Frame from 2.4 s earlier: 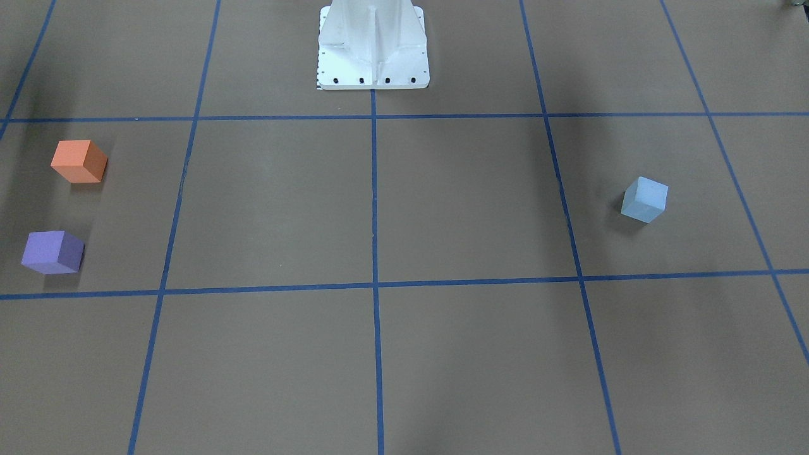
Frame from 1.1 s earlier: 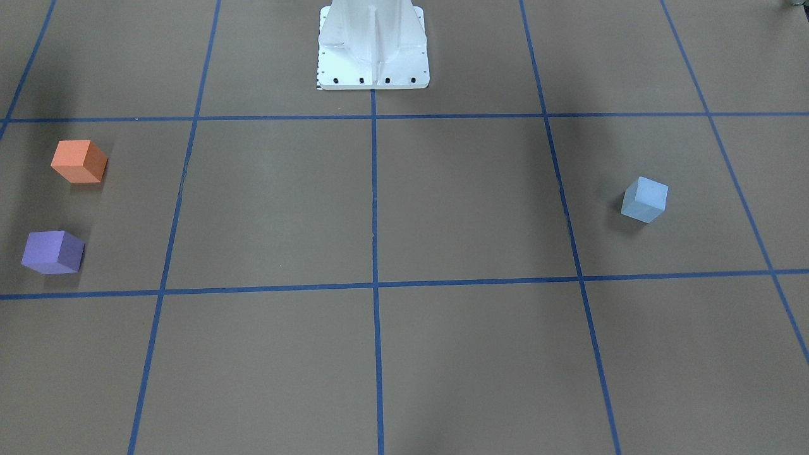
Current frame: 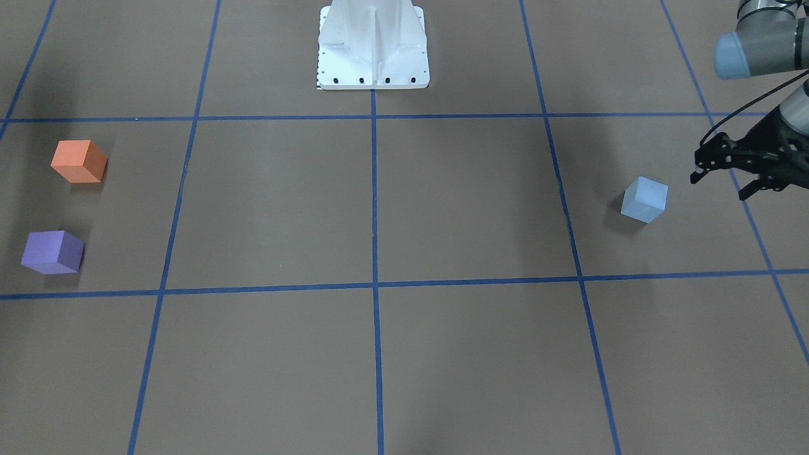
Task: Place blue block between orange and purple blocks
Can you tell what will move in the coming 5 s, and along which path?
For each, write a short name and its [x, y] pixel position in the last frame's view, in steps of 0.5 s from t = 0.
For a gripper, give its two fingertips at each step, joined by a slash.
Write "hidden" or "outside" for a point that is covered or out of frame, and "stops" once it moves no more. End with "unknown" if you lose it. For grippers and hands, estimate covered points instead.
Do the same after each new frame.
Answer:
light blue block: [645, 200] [645, 200] [640, 200] [631, 200] [621, 200] [566, 201] [484, 204] [402, 207] [379, 211] stops
robot's left gripper: [741, 197]/[695, 181] [688, 207]/[645, 188] [672, 205]/[632, 186] [671, 208]/[632, 191] [643, 204]/[620, 192] [574, 206]/[551, 198] [459, 199]/[434, 195] [396, 204]/[370, 204] [402, 209]/[363, 209] [403, 200]/[356, 195] [496, 221]/[443, 209]
robot's right gripper: outside outside outside outside outside outside outside outside outside outside [42, 182]/outside

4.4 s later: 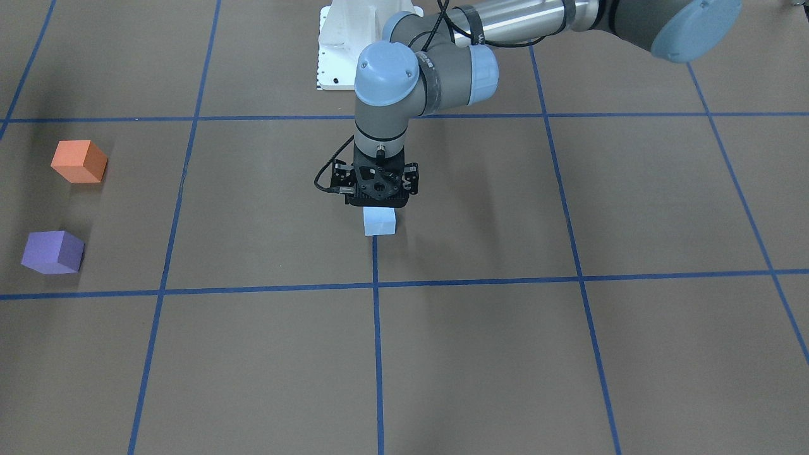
light blue block: [379, 215] [379, 215] [379, 215] [379, 215] [379, 215] [379, 215] [379, 215] [368, 222] [355, 231] [282, 227] [175, 217]
robot's left gripper: [399, 203]/[354, 201] [461, 210]/[410, 199] [588, 231]/[530, 222] [713, 227]/[653, 221] outside outside outside outside outside outside outside
robot's right gripper: outside outside [188, 190]/[135, 205] [326, 186]/[272, 194] [394, 194]/[344, 198] [401, 207]/[354, 211] [400, 212]/[356, 216] [394, 218]/[359, 222] [385, 228]/[357, 231] [302, 230]/[269, 235] [182, 217]/[146, 224]

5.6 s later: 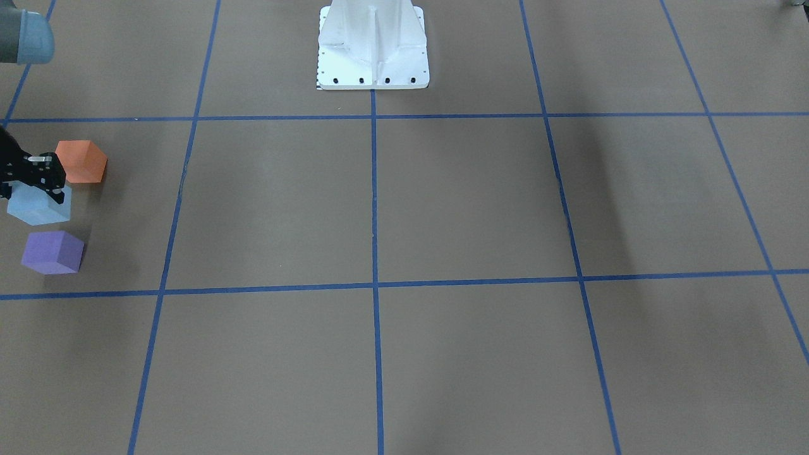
light blue block: [39, 203] [51, 205] [60, 205] [65, 204] stops
robot's right gripper: [66, 202]/[33, 207] [63, 206]/[34, 207] [84, 206]/[56, 205] [95, 202]/[59, 202] [86, 196]/[38, 198] outside outside stops

